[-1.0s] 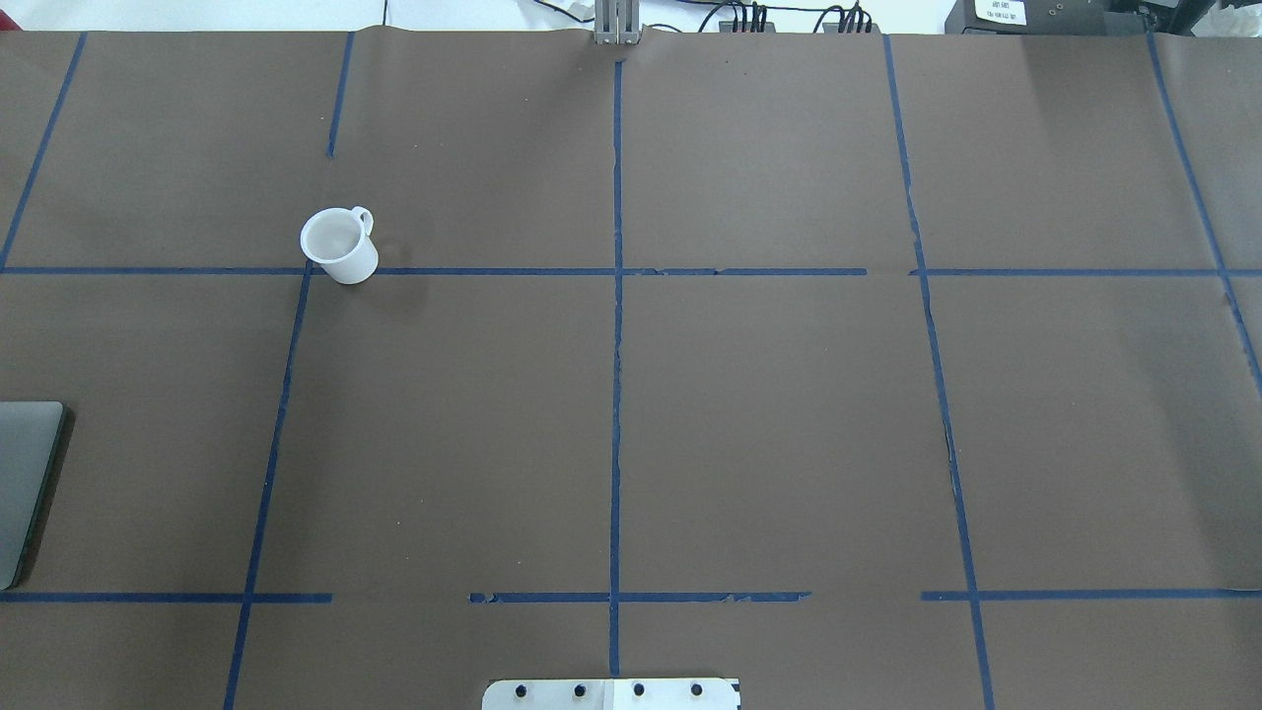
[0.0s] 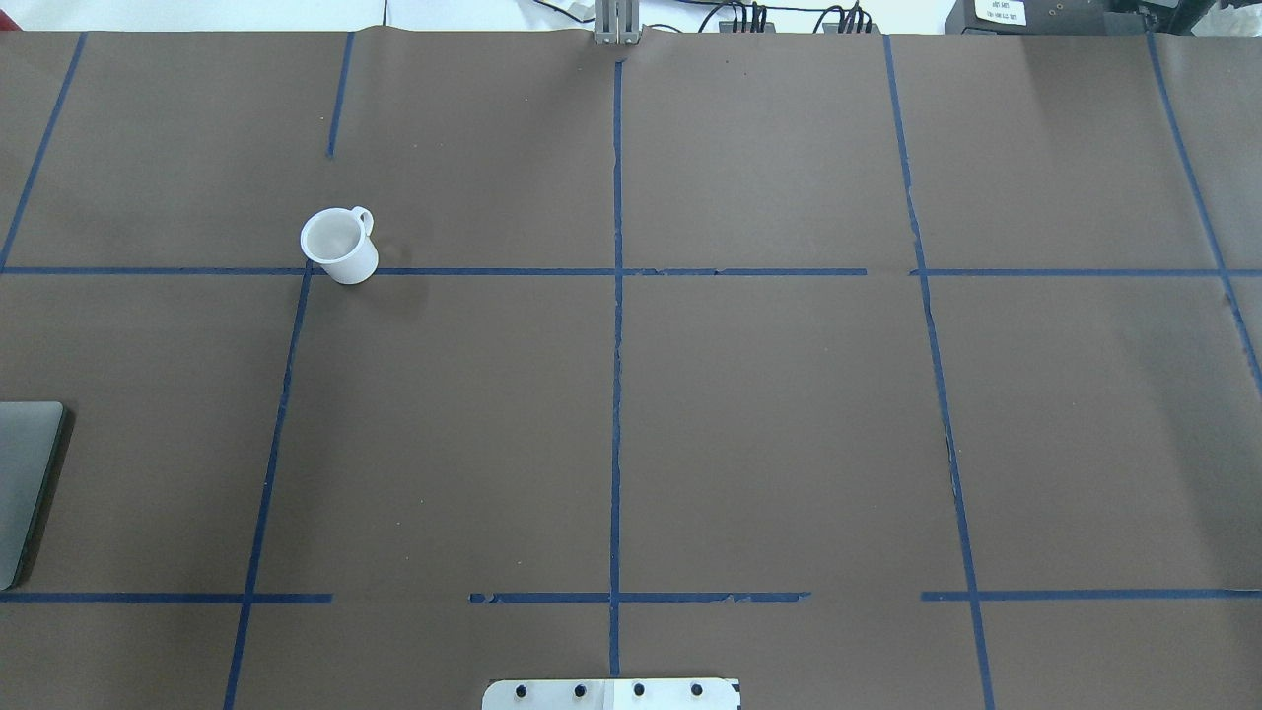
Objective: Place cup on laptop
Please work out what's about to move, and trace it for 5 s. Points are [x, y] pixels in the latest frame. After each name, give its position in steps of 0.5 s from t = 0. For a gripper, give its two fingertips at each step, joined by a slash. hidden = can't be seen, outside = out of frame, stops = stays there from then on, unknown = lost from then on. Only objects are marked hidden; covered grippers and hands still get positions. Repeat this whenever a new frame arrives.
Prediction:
white cup with handle: [339, 245] [339, 245] [339, 245] [339, 245] [339, 245] [339, 245] [292, 243] [155, 282] [20, 349] hidden hidden
robot's left gripper: outside outside/[60, 236] [272, 210]/[331, 226] [346, 178]/[406, 199] [344, 200]/[402, 222] [351, 219]/[385, 232] [339, 216]/[349, 220] [190, 248]/[202, 251] outside/[10, 342] outside outside

